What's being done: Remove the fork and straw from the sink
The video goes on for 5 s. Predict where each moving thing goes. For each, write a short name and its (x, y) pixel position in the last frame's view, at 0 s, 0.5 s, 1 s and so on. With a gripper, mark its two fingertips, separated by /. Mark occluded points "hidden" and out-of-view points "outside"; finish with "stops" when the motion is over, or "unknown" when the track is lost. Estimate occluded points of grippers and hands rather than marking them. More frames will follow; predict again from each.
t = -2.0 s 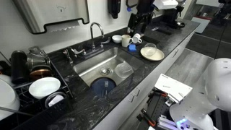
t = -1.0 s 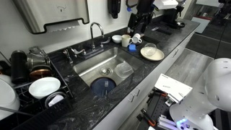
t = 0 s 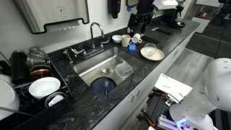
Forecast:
gripper: (141, 32)/(131, 35) (138, 46)/(125, 49) (126, 64)/(112, 63) (118, 74)/(105, 73) (117, 84)/(106, 85) (114, 87)/(102, 88) (113, 88)/(102, 89) (112, 89)/(101, 90) (110, 93)/(103, 93) (107, 93)/(106, 93) (106, 93)/(104, 92)

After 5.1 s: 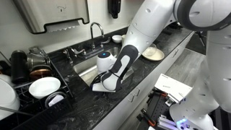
metal fork: hidden (104, 88) (110, 69) (113, 54) (109, 54) (108, 54) (104, 54) (92, 54) (63, 58) (37, 65) (22, 76)
thin straw: hidden (103, 89) (110, 70) (113, 55) (109, 54) (108, 54) (104, 54) (92, 53) (61, 55) (34, 61) (18, 73)
gripper: (105, 92)/(104, 92) (104, 92)/(103, 92) (112, 67)/(111, 67) (117, 53)/(116, 52) (109, 55)/(108, 55) (108, 56)/(106, 55) (106, 56)/(104, 55) (92, 53)/(90, 52) (62, 56)/(60, 54) (36, 59)/(34, 57) (12, 83)/(10, 81)

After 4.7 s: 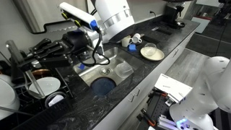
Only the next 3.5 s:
metal fork: (26, 70) (18, 81) (11, 92) (14, 102) (22, 113) hidden hidden hidden
thin straw: (22, 66) (15, 79) (8, 92) (12, 101) (19, 112) hidden hidden hidden
gripper: (23, 70)/(22, 67) (4, 87)/(3, 84) (1, 95)/(0, 92) (14, 103)/(13, 101) (30, 111)/(27, 104) (35, 113)/(26, 98) (46, 106)/(31, 92) (60, 89)/(46, 78)

